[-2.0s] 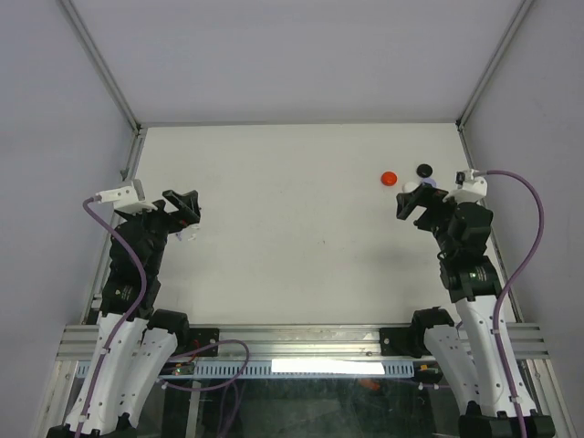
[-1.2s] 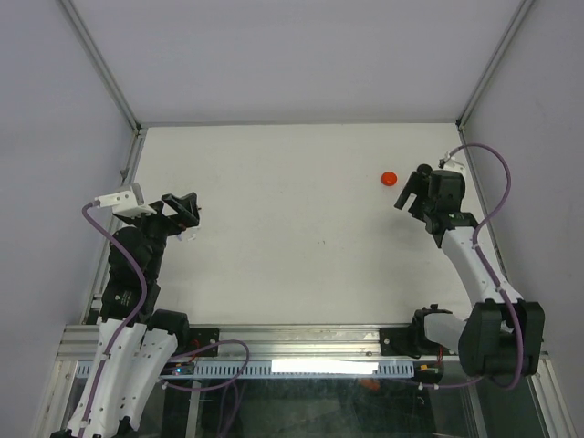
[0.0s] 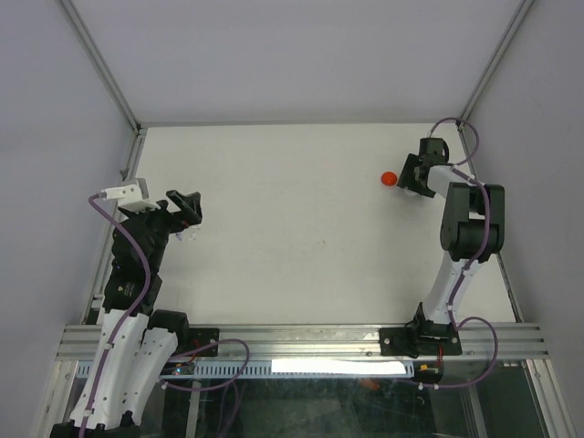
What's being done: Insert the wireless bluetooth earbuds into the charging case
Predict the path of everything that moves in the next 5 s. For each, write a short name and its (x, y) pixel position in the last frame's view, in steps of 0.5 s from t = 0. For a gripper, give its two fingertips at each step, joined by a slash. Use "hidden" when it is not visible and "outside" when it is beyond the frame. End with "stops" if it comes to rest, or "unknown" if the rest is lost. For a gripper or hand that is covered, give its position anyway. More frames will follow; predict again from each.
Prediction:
white charging case: (411, 188) (402, 194) hidden hidden hidden (291, 221) (291, 222) (292, 223) (291, 222) (287, 221) (286, 223)
robot's left gripper: (166, 200)/(197, 193) (192, 204)/(220, 200) (222, 213)/(242, 204) (251, 214)/(267, 204) (269, 214)/(279, 209) (279, 222)/(287, 219) (285, 223)/(289, 221) (287, 224)/(291, 223) (288, 223)/(291, 224) (287, 216)/(290, 219) (285, 223)/(287, 227)
robot's right gripper: (404, 187)/(422, 193) (396, 195)/(410, 198) (357, 207)/(372, 208) (309, 217)/(323, 213) (286, 228)/(298, 220) (281, 226)/(293, 217) (281, 230)/(294, 220) (280, 232)/(293, 221) (284, 232)/(301, 215) (298, 238)/(309, 210) (293, 238)/(294, 213)

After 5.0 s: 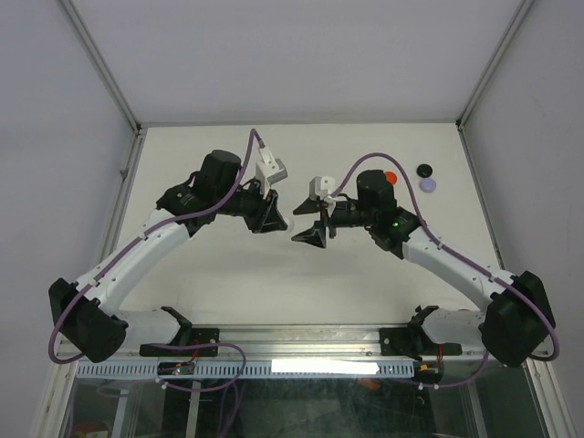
robot's left gripper: (285, 223)/(287, 227) (287, 228)/(289, 232) (284, 226)/(289, 238) (275, 222)/(285, 239) (283, 212)/(293, 227) (292, 218)/(294, 225) (292, 228)/(293, 232) stops
robot's right gripper: (292, 238)/(293, 214) (288, 236)/(287, 226) (289, 238)/(288, 232) (295, 233)/(296, 227) (297, 222)/(298, 216) (297, 222)/(297, 216) (296, 230)/(296, 224) (293, 235)/(292, 226) stops

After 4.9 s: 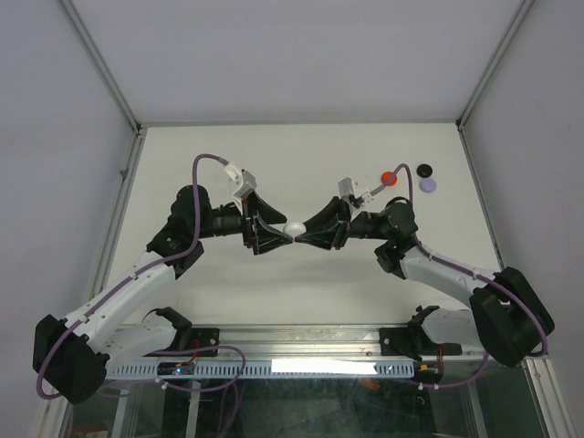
white charging case: (295, 229) (297, 228) (297, 232) (306, 226) (309, 228) stops
white earbud: hidden hidden hidden hidden hidden (197, 227) (197, 227) (198, 227) (201, 228) (212, 228) (215, 232)
robot's left gripper: (287, 219)/(293, 238) (285, 211)/(294, 227) (278, 199)/(295, 214) (241, 209)/(270, 205) (198, 223)/(221, 212) (195, 224)/(209, 220) (196, 222)/(204, 221) (196, 224)/(201, 223) (202, 226)/(206, 225) (213, 224)/(216, 223) (214, 228)/(220, 225)
robot's right gripper: (294, 235)/(294, 229) (296, 237)/(296, 231) (297, 239)/(298, 233) (305, 234)/(307, 228) (309, 236)/(311, 230) stops

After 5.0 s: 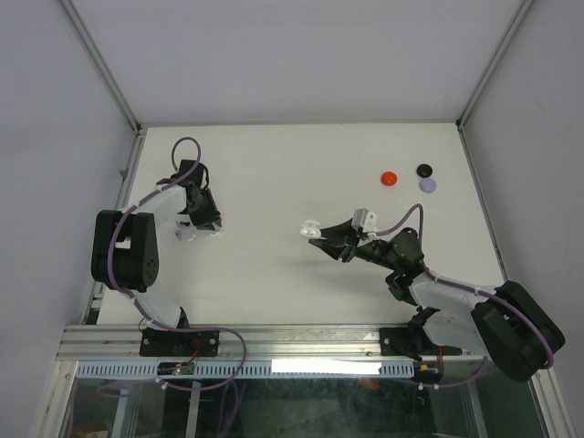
white charging case: (310, 229) (310, 229) (310, 229) (309, 230) (306, 232) (301, 227) (297, 218) (298, 209) stops
white earbud: (215, 233) (216, 235) (217, 235) (217, 235) hidden hidden hidden (287, 202) (296, 207) stops
robot's left gripper: (214, 228)/(220, 225) (214, 233)/(223, 229) (214, 236)/(222, 233) (216, 235)/(220, 234) (225, 224)/(228, 223) (250, 191)/(253, 191) (268, 188)/(270, 189) (285, 199)/(286, 201) (296, 202)/(297, 204) stops
robot's right gripper: (309, 238)/(311, 231) (309, 238)/(311, 231) (309, 238)/(311, 232) (309, 238)/(311, 232) (308, 239)/(310, 233) (300, 236)/(302, 230) (295, 225)/(298, 219) (295, 217)/(298, 211) stops

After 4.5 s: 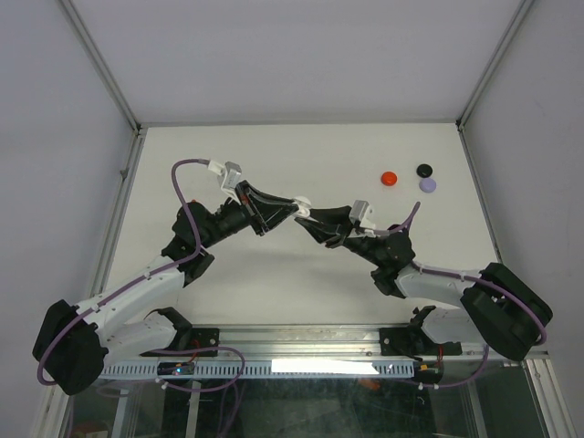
white charging case: (301, 207) (302, 207) (302, 206) (309, 212) (315, 223) stops
robot's left gripper: (296, 202)/(297, 204) (294, 201)/(297, 205) (285, 196)/(295, 201) (255, 201)/(281, 201) (208, 221)/(234, 210) (189, 232)/(209, 224) (190, 235)/(202, 232) (199, 236)/(210, 233) (196, 230)/(205, 227) (200, 235)/(207, 233) (203, 235)/(207, 234)
robot's right gripper: (296, 215)/(300, 209) (296, 215)/(300, 209) (298, 214)/(301, 208) (307, 220)/(310, 214) (313, 231)/(316, 226) stops

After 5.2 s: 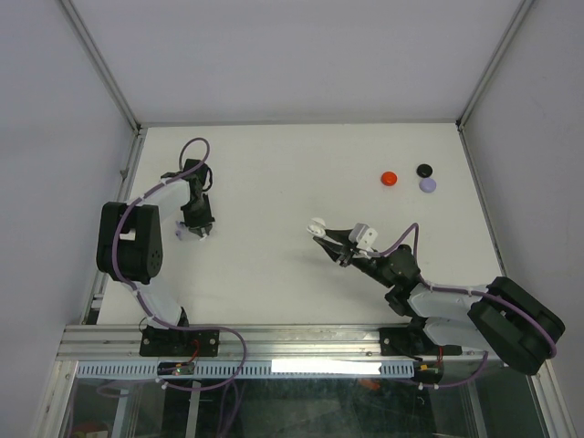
white charging case: (317, 227) (311, 224) (302, 218) (299, 211) (300, 206) (301, 205) stops
white earbud: (203, 236) (219, 217) (248, 205) (273, 203) (295, 205) (301, 207) (301, 207) (301, 207) (302, 208) hidden hidden
robot's left gripper: (204, 234)/(208, 233) (217, 215)/(221, 213) (246, 200)/(249, 198) (272, 198)/(274, 197) (295, 200)/(296, 200) (299, 200)/(301, 200) (299, 201)/(300, 201) (297, 202)/(299, 201) (296, 204)/(299, 202) (295, 205)/(300, 203) (299, 213)/(305, 211)
robot's right gripper: (314, 235)/(318, 229) (312, 233)/(315, 228) (299, 226)/(303, 220) (297, 218)/(300, 212) (297, 212)/(301, 207) stops

